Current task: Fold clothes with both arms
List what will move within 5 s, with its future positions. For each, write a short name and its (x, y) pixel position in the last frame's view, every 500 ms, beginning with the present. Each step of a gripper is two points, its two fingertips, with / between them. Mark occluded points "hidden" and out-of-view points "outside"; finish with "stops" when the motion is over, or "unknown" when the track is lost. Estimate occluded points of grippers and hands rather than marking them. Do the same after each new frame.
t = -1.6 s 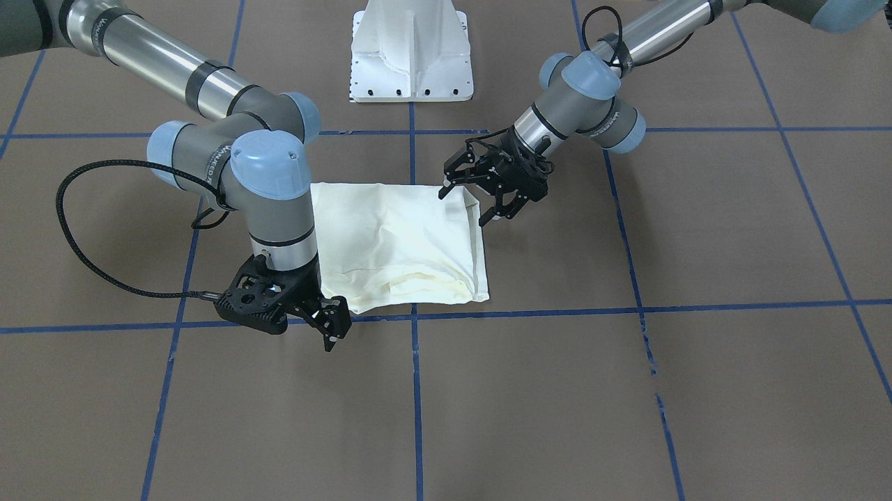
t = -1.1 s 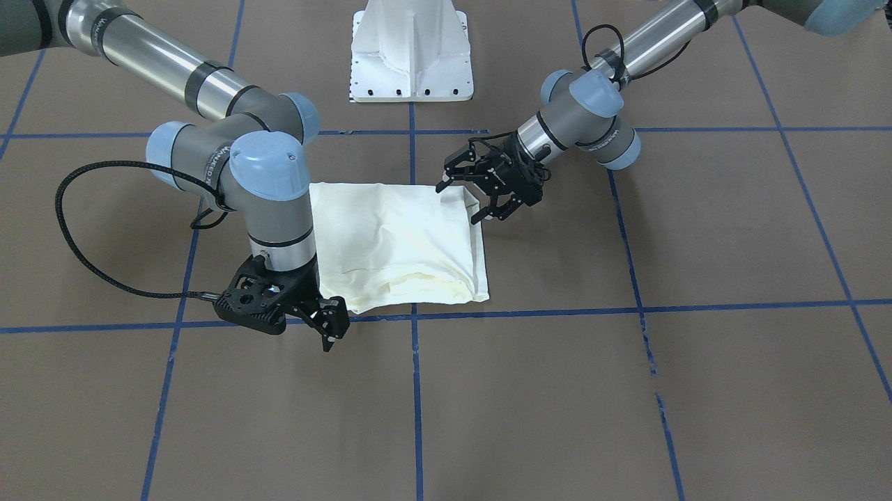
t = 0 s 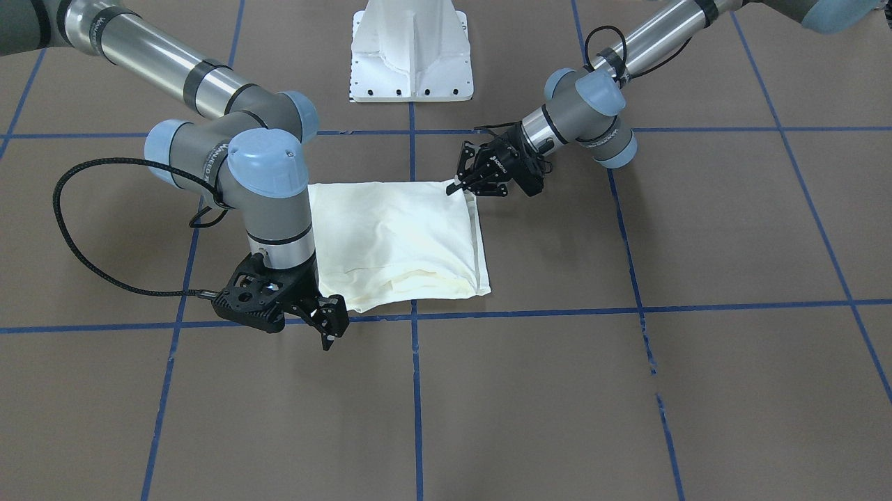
robot's left gripper: (447, 195)/(446, 194) (465, 191)/(465, 190) (493, 204)/(474, 182) (479, 199)/(453, 171) (465, 196)/(438, 172) (459, 185)/(432, 163) (469, 188)/(443, 167) (475, 189)/(448, 168) (481, 193)/(451, 173) (513, 193)/(472, 176) (589, 167)/(536, 152)
robot's right gripper: (327, 346)/(275, 330) (327, 346)/(275, 330) (327, 345)/(275, 330) (327, 345)/(275, 330) (328, 344)/(277, 329) (328, 344)/(277, 329) (329, 342)/(278, 327) (330, 340)/(279, 325) (330, 332)/(277, 320) (264, 313)/(204, 311) (152, 276)/(81, 282)

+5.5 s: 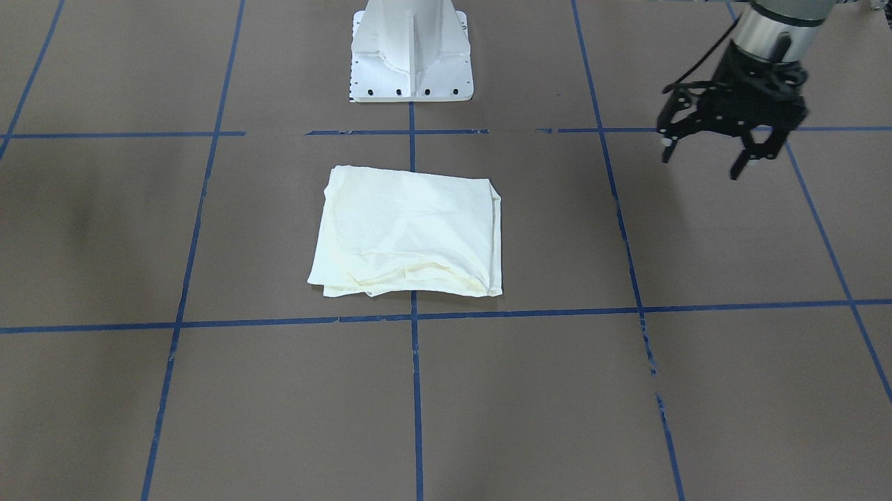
robot's left gripper: (732, 177)/(669, 161) outside/(841, 162) outside outside outside outside outside outside stops

